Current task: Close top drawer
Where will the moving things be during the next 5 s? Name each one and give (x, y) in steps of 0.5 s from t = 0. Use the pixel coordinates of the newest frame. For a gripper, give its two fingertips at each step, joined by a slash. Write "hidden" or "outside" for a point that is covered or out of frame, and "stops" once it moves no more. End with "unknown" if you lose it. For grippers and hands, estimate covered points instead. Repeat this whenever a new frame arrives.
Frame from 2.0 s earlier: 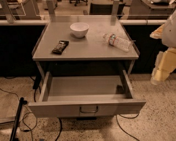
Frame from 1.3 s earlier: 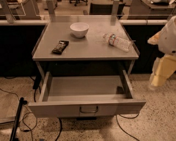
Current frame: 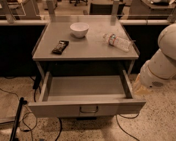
grey top drawer: (87, 94) (87, 94) (87, 94) (87, 94) (87, 94) (87, 94) (87, 94) (87, 92) (87, 87) (87, 85) (87, 85)
robot gripper with yellow fingers: (133, 90)/(135, 93) (131, 94)/(132, 98) (125, 102)/(126, 106) (121, 109)/(122, 113) (116, 117)/(118, 120) (117, 117)/(118, 120) (117, 116)/(118, 120) (116, 105)/(119, 129) (114, 97)/(119, 128) (108, 93)/(109, 105) (105, 84)/(106, 88)

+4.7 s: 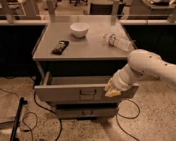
robot gripper with yellow fingers: (105, 90)/(106, 96) (104, 81)/(106, 84) (104, 78)/(106, 80) (105, 77)/(106, 79) (111, 75)/(117, 92) (124, 75)/(142, 109) (126, 82)/(141, 111) (122, 94)/(128, 104) (122, 98)/(124, 101) (119, 98)/(122, 102) (111, 99)/(113, 102)

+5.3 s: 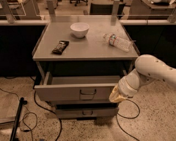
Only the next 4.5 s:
grey top drawer: (87, 85) (87, 85) (87, 85) (87, 85) (87, 83) (86, 79) stops
robot gripper with yellow fingers: (109, 99)/(111, 102) (109, 97)/(111, 99) (108, 95)/(110, 100) (108, 93)/(110, 102) (103, 88)/(106, 99) (96, 82)/(100, 93) (94, 82)/(96, 88) (94, 81)/(100, 94) (102, 86)/(109, 103) (115, 93)/(121, 115)

